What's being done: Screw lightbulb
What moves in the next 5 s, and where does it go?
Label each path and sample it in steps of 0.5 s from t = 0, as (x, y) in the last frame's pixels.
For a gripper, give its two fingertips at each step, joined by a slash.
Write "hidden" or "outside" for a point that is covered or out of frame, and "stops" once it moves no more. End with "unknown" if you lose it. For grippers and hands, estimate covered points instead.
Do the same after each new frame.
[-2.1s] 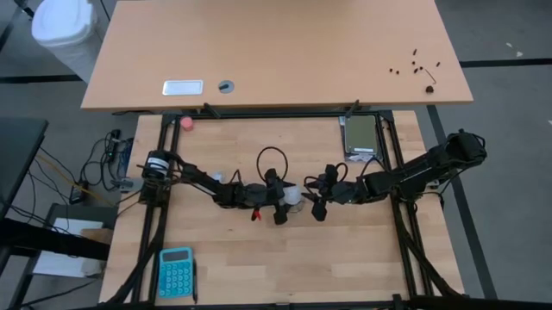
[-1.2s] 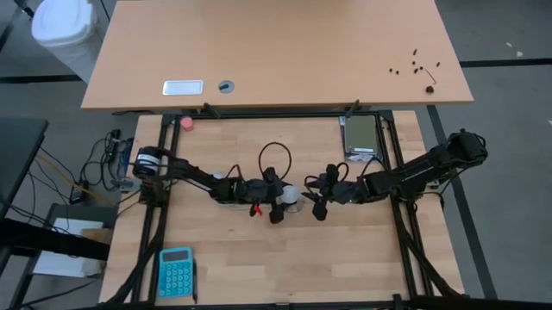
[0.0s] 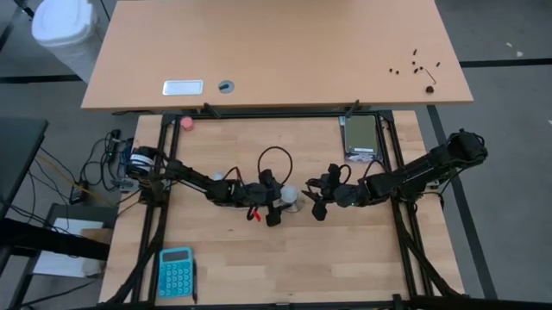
robot's right gripper: (302, 191)/(306, 183) (302, 191)/(306, 183) (302, 191)/(306, 183) (303, 192)/(306, 184) (303, 192)/(306, 184) (303, 191)/(306, 183) (303, 191)/(307, 183) (303, 191)/(306, 183) (306, 189)/(309, 181) (306, 206)/(307, 196) (299, 206)/(301, 198)

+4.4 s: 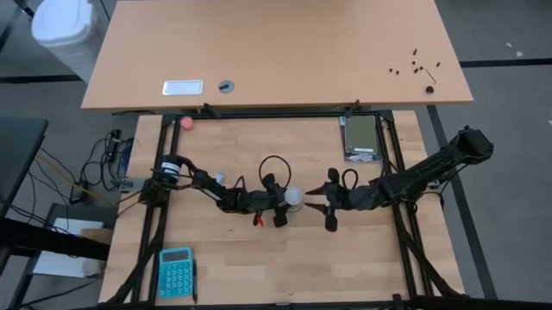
white lightbulb: (293, 196) (293, 197) (293, 197) (294, 199) (295, 203) (295, 206) (296, 208) (295, 206) stops
round white lamp socket: (293, 203) (293, 204) (293, 204) (293, 206) (294, 210) (294, 213) stops
robot's left gripper: (294, 190)/(297, 201) (293, 190)/(297, 201) (293, 192)/(296, 202) (295, 201)/(297, 212) stops
robot's right gripper: (305, 204)/(306, 195) (302, 207)/(304, 198) (297, 205)/(300, 193) (302, 211)/(301, 194) (300, 213)/(297, 195) (292, 215)/(289, 198) (290, 216)/(288, 198) (290, 214)/(288, 196) stops

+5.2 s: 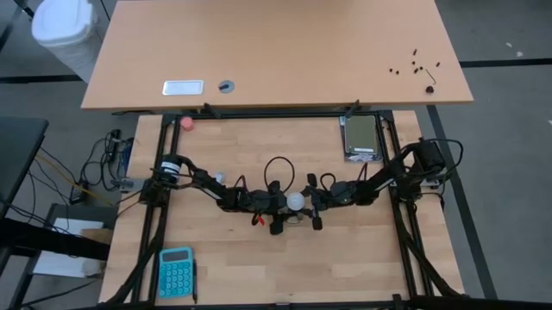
robot's right gripper: (290, 209)/(289, 199) (301, 209)/(300, 193) (305, 207)/(301, 187) (305, 210)/(299, 191) (301, 214)/(293, 195) (299, 216)/(291, 197) (296, 214)/(289, 199) (292, 214)/(286, 196) (305, 206)/(304, 186) (304, 214)/(305, 197) (292, 214)/(293, 197)

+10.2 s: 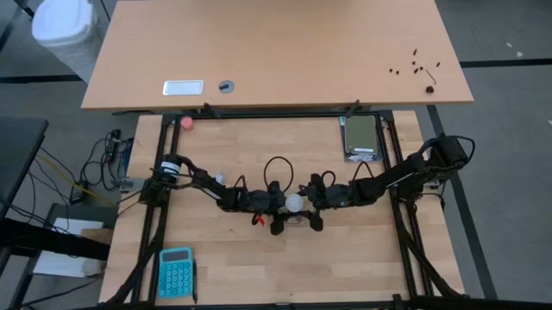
robot's right gripper: (293, 212)/(294, 196) (292, 209)/(293, 193) (294, 216)/(295, 200) (295, 216)/(296, 199) (292, 214)/(294, 198) (291, 219)/(288, 202) (296, 227)/(289, 211) (295, 223)/(287, 207) (293, 221)/(288, 208) stops

